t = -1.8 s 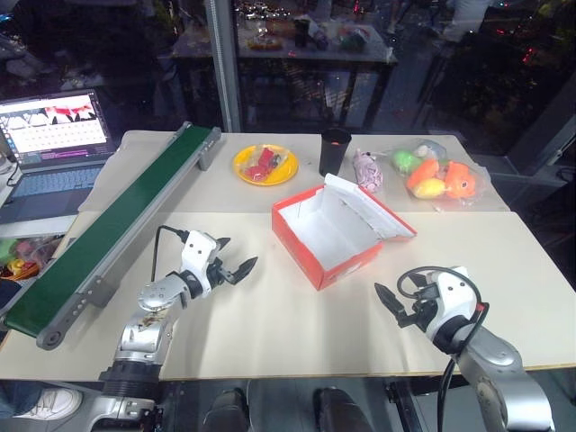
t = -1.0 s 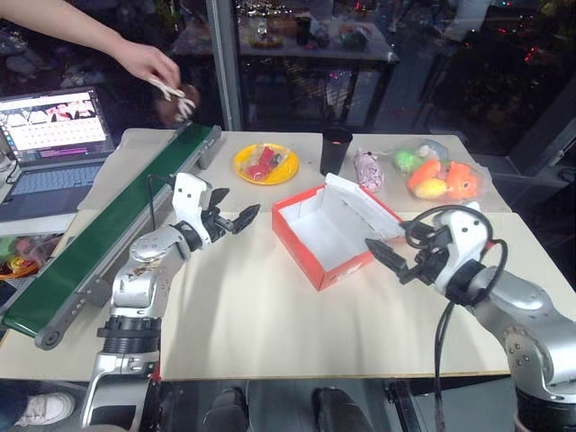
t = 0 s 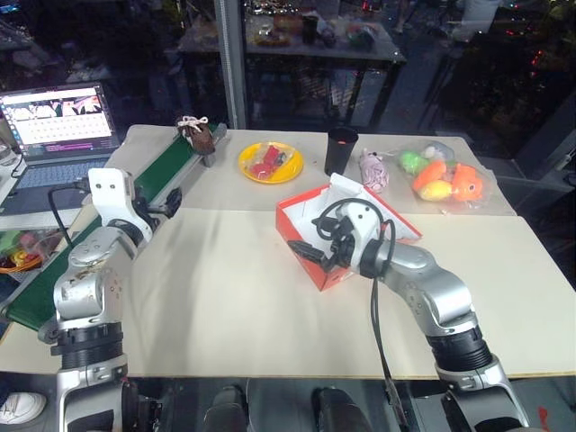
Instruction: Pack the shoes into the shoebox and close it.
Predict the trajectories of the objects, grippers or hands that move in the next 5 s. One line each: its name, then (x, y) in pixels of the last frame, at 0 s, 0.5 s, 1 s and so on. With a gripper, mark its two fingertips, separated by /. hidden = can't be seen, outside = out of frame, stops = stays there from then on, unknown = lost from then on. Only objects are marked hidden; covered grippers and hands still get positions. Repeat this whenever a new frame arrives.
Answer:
brown shoe with white laces: (197, 136) (169, 152) (141, 167) (117, 188) (89, 217) (81, 233) (121, 199) (217, 139) (288, 133) (294, 140) (302, 144)
left gripper: (141, 186)/(179, 188) (124, 192)/(163, 196) (108, 198)/(148, 204) (55, 214)/(100, 216) (22, 234)/(58, 247) (42, 248)/(72, 263) (99, 223)/(127, 231) (192, 172)/(216, 182) (259, 171)/(282, 179) (267, 176)/(289, 185) (272, 180)/(294, 189)
right gripper: (287, 242)/(312, 220) (284, 242)/(309, 221) (282, 243)/(306, 221) (273, 246)/(297, 224) (265, 261)/(286, 235) (264, 266)/(283, 237) (269, 237)/(291, 216) (296, 175)/(313, 167) (328, 131)/(338, 127) (327, 124)/(340, 120) (315, 138)/(329, 134)

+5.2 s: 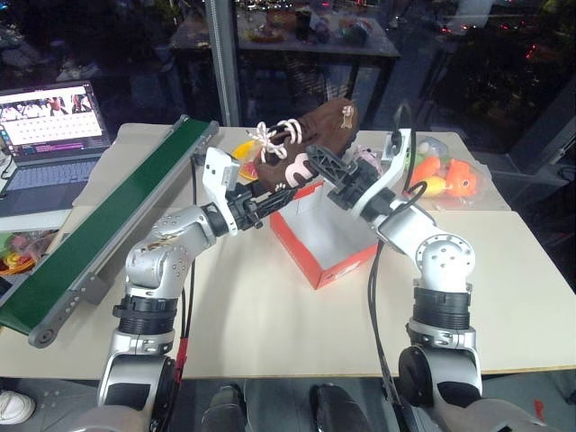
brown shoe with white laces: (305, 144) (348, 120) (355, 163) (342, 225) (336, 228) stops
brown shoe with white laces: hidden hidden hidden hidden hidden (181, 105) (177, 137) (157, 158) (131, 184) (113, 206) (141, 206)
left gripper: (275, 181)/(296, 191) (236, 195)/(262, 209) (223, 205)/(251, 218) (228, 211)/(257, 224) (189, 207)/(222, 217) (139, 204)/(176, 208) (129, 204)/(167, 207) (86, 187)/(124, 194) (89, 189)/(121, 199) (100, 202)/(121, 211) (133, 201)/(149, 208)
right gripper: (308, 149)/(321, 145) (347, 129)/(355, 125) (357, 169)/(363, 162) (342, 221)/(347, 212) (310, 227)/(321, 206) (278, 222)/(300, 199) (258, 232)/(281, 210) (255, 239)/(276, 213) (256, 246)/(277, 219) (262, 250)/(283, 222) (272, 237)/(292, 213)

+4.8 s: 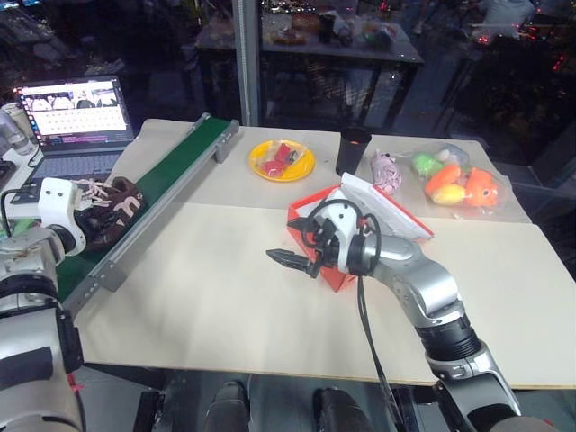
brown shoe with white laces: (337, 228) (337, 228) (337, 228) (337, 228) (337, 228) (339, 228) (340, 228) (337, 228) (340, 232) (350, 236) (353, 234)
brown shoe with white laces: (112, 213) (184, 195) (257, 177) (307, 161) (326, 178) (330, 220) (321, 239) (320, 241) (322, 244) (328, 248) (333, 250)
red shoebox with hinged lid: (338, 230) (338, 230) (338, 230) (338, 230) (338, 230) (338, 232) (335, 235) (330, 238) (331, 241) (338, 243) (341, 242)
left gripper: (104, 207)/(121, 215) (176, 191)/(192, 198) (248, 175)/(264, 181) (285, 162)/(305, 169) (253, 168)/(282, 176) (230, 187)/(260, 194) (227, 195)/(259, 202) (229, 196)/(260, 203) (230, 197)/(261, 205) (230, 197)/(262, 206) (236, 199)/(266, 209)
right gripper: (265, 252)/(287, 224) (282, 215)/(300, 197) (298, 178)/(312, 169) (314, 152)/(325, 150) (333, 170)/(342, 165) (329, 214)/(337, 205) (311, 235)/(320, 226) (311, 234)/(319, 225) (308, 235)/(316, 227) (310, 243)/(318, 234) (314, 247)/(320, 236)

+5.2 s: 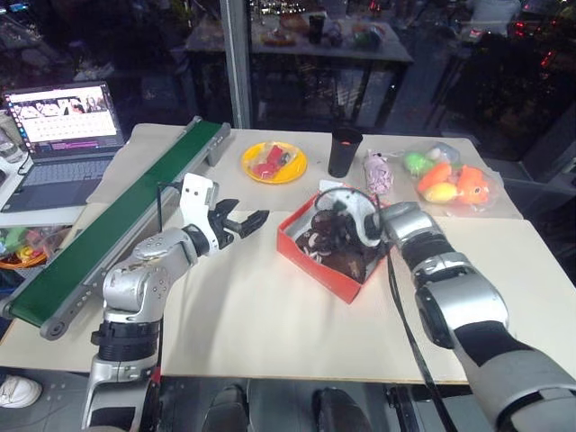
brown shoe with white laces: (353, 233) (356, 236) (343, 233) (341, 233) (330, 232) (324, 235) (319, 237) (319, 237) (319, 237) hidden hidden
brown shoe with white laces: (334, 250) (341, 254) (328, 249) (328, 249) (309, 250) (299, 249) (291, 248) (291, 248) (291, 248) hidden hidden
red shoebox with hinged lid: (342, 240) (348, 241) (337, 239) (336, 239) (322, 237) (318, 238) (315, 239) (316, 230) (305, 234) (300, 242) (306, 242)
left gripper: (239, 200)/(269, 211) (258, 197)/(283, 220) (282, 200)/(301, 229) (269, 197)/(292, 224) (270, 197)/(293, 224) (269, 197)/(291, 224) (267, 197)/(290, 223) (257, 193)/(280, 219) (241, 191)/(263, 219) (233, 202)/(254, 232) (242, 208)/(263, 237)
right gripper: (315, 247)/(320, 235) (402, 215)/(416, 211) (409, 264)/(417, 236) (396, 255)/(400, 231) (365, 262)/(371, 238) (367, 261)/(373, 246) (373, 258)/(379, 250) (375, 218)/(383, 213) (329, 205)/(337, 204) (284, 238)/(292, 234) (295, 244)/(302, 238)

